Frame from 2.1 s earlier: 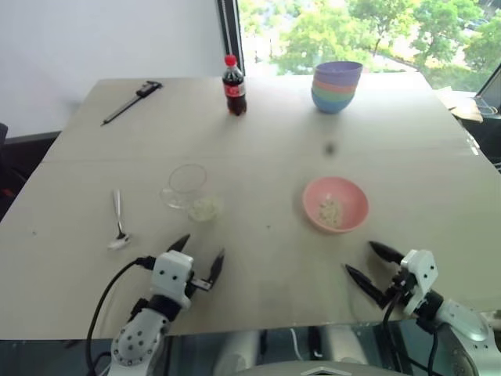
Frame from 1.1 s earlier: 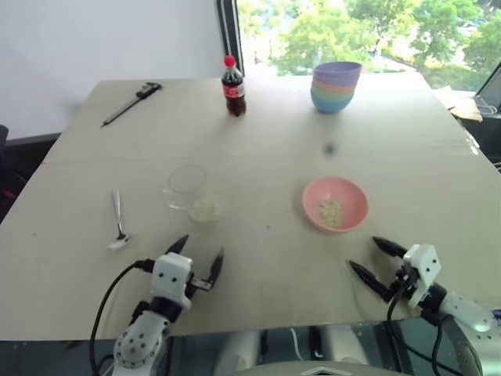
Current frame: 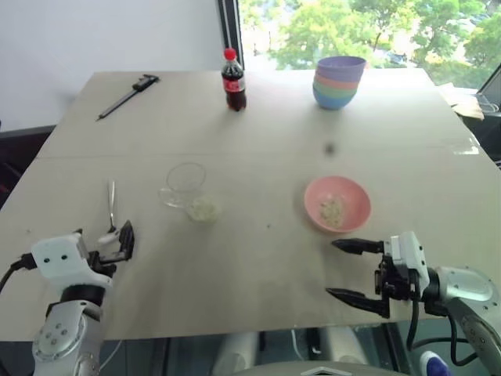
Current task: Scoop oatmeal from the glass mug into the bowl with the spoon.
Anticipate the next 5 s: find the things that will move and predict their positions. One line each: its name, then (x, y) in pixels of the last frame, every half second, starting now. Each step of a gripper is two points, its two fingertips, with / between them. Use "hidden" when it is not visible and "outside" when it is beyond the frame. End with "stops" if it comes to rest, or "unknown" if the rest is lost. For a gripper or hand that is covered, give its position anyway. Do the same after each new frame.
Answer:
metal spoon: (111, 215) (109, 216) (109, 216) (108, 218) (93, 194) (101, 112) (271, 177) (282, 205) (281, 214) stops
left gripper: (81, 230)/(128, 220) (75, 223)/(118, 214) (85, 220)/(120, 216) (101, 222)/(111, 221) (92, 201)/(97, 201) (100, 118)/(107, 120) (264, 182)/(268, 187) (276, 210)/(280, 215) (276, 219)/(280, 225) (273, 217)/(276, 223) (265, 206)/(272, 214)
right gripper: (325, 289)/(330, 243) (320, 287)/(327, 240) (313, 268)/(324, 222) (310, 264)/(322, 217) (310, 259)/(322, 213) (306, 230)/(320, 191) (290, 170)/(307, 150) (278, 175)/(288, 161) (283, 177)/(287, 172) (289, 183)/(292, 178) (296, 185)/(300, 180)

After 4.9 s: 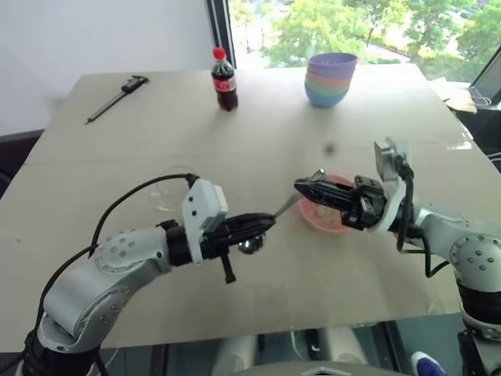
metal spoon: (279, 213) (285, 206) (308, 193) (308, 199) (309, 197) (310, 196) (298, 152) (271, 146) (263, 172) (266, 158) (275, 158)
glass mug: (184, 196) (184, 196) (186, 195) (186, 194) (186, 196) (186, 197) (198, 193) (241, 180) (253, 179) stops
left gripper: (272, 215)/(276, 220) (234, 170)/(256, 189) (171, 215)/(200, 230) (88, 222)/(126, 224) (114, 207)/(140, 209) (140, 191)/(154, 194) (171, 175)/(177, 179) (219, 158)/(225, 162) (234, 155)/(240, 160) stops
right gripper: (294, 186)/(297, 181) (305, 183)/(308, 179) (329, 174)/(331, 171) (328, 176)/(330, 173) (328, 175)/(331, 172) (329, 174)/(332, 171) (318, 130)/(321, 127) (283, 121)/(287, 117) (263, 156)/(266, 150) (272, 135)/(276, 130) (284, 134)/(288, 130)

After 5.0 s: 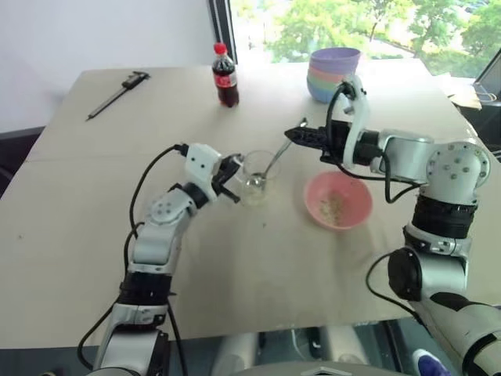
metal spoon: (275, 158) (289, 146) (313, 138) (344, 150) (359, 170) (322, 150) (279, 129) (259, 159) (258, 172) stops
left gripper: (237, 154)/(243, 159) (240, 152)/(245, 156) (240, 151)/(246, 156) (236, 153)/(242, 157) (225, 160)/(230, 164) (225, 162)/(230, 166) (225, 165)/(230, 168) (225, 165)/(230, 169) (226, 165)/(232, 169) (218, 169)/(241, 183) (214, 186)/(238, 198)
right gripper: (284, 134)/(288, 130) (306, 120)/(310, 117) (335, 115)/(338, 112) (368, 129)/(371, 125) (373, 146)/(377, 143) (333, 123)/(337, 120) (294, 98)/(297, 94) (265, 132)/(268, 128) (275, 102)/(296, 96) (283, 100)/(303, 94) (314, 127)/(333, 120)

